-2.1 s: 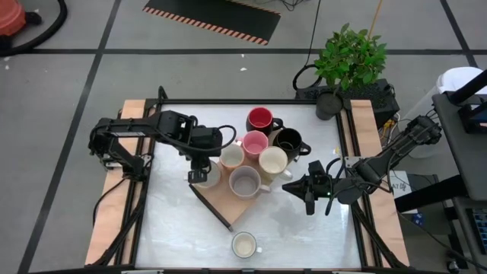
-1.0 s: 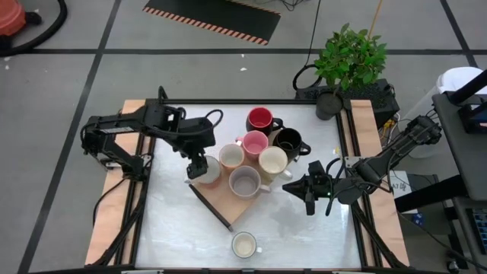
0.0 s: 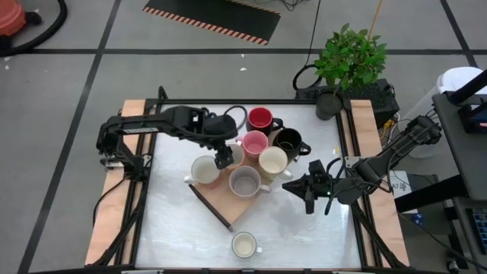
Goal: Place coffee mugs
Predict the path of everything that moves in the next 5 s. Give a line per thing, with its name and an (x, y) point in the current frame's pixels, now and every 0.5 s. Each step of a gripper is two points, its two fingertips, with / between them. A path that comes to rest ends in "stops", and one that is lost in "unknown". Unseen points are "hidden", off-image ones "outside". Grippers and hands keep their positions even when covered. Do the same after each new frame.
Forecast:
robot's left gripper: (226, 137)/(231, 151) (225, 136)/(228, 143) (225, 139)/(227, 143) (218, 140)/(220, 144) (215, 136)/(221, 146) (203, 133)/(211, 143) (188, 135)/(197, 143) (189, 141)/(198, 150) stops
robot's right gripper: (283, 186)/(283, 186) (283, 185)/(283, 185) (283, 185)/(283, 185) (285, 196)/(285, 196) (288, 203)/(288, 203) (279, 219)/(278, 218) (268, 246)/(267, 238) (263, 259)/(262, 250) (260, 254)/(259, 245) (260, 253)/(260, 244) (256, 256)/(256, 248)

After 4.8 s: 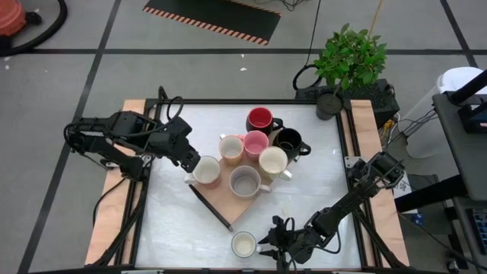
white mug with dark rim: (244, 244) (246, 237) (258, 230) (265, 224) (256, 220) (244, 213) (235, 214) (232, 209) (231, 204) (231, 202) (231, 200)
wide gray mug: (246, 183) (246, 183) (246, 183) (246, 183) (246, 183) (246, 183) (246, 182) (245, 179) (245, 175) stops
robot's right gripper: (259, 253)/(259, 244) (254, 250)/(254, 246) (256, 251)/(256, 249) (264, 247)/(264, 247) (263, 254)/(263, 254) (249, 233)/(249, 233) (239, 238)/(238, 238) (234, 231)/(234, 230) (235, 232)/(234, 232) (232, 225)/(231, 224) (231, 223)/(231, 223)

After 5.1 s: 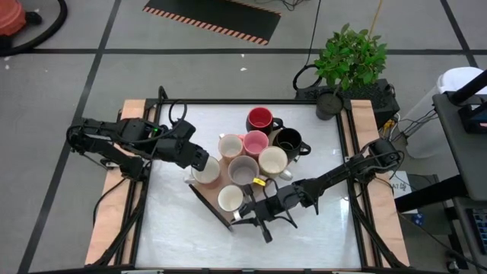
robot's left gripper: (196, 145)/(206, 151) (196, 145)/(206, 151) (196, 145)/(206, 152) (196, 148)/(206, 154) (198, 148)/(208, 154) (198, 148)/(208, 154) (198, 148)/(208, 154) (193, 125)/(204, 130) (213, 121)/(215, 124) (218, 121)/(219, 123) (222, 126)/(222, 128)
robot's right gripper: (231, 222)/(231, 222) (231, 224)/(229, 216) (235, 231)/(232, 221) (241, 228)/(239, 217) (245, 220)/(244, 209) (243, 214)/(243, 203) (249, 225)/(248, 214) (267, 216)/(266, 205) (273, 205)/(273, 193) (276, 195)/(275, 195) (275, 193)/(275, 193)

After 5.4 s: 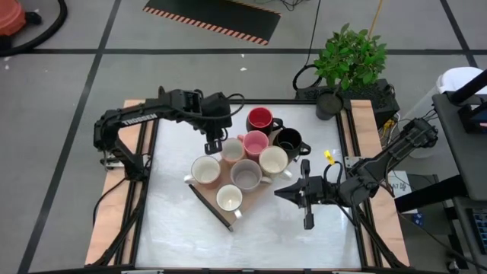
robot's left gripper: (222, 134)/(222, 136) (218, 139)/(219, 142) (212, 131)/(212, 133) (196, 126)/(197, 129) (206, 135)/(206, 138) (213, 152)/(213, 155) (231, 170)/(230, 173) (207, 156)/(207, 159) (195, 157)/(195, 158) stops
robot's right gripper: (275, 193)/(275, 193) (276, 191)/(276, 191) (278, 188)/(278, 188) (299, 177)/(299, 177) (313, 189)/(313, 189) (308, 195)/(308, 195) (313, 194)/(313, 194) (315, 186)/(315, 186) (308, 185)/(308, 185) (308, 191)/(308, 191) (307, 192)/(307, 192)

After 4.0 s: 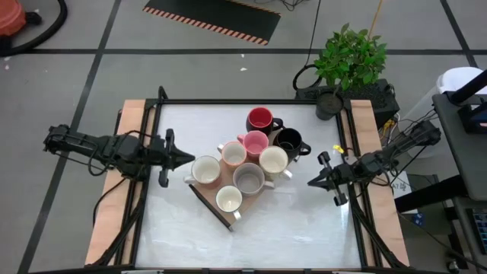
robot's left gripper: (195, 157)/(195, 158) (195, 155)/(195, 156) (194, 158)/(194, 159) (192, 159)/(192, 159) (192, 163)/(192, 163) (193, 167)/(193, 167) (190, 163)/(190, 163) stops
robot's right gripper: (308, 185)/(308, 185) (308, 191)/(308, 191) (307, 192)/(307, 192) (303, 182)/(303, 182) (301, 176)/(301, 176) (301, 171)/(301, 171) (300, 167)/(300, 167) (301, 163)/(301, 163) (306, 167)/(306, 167) stops

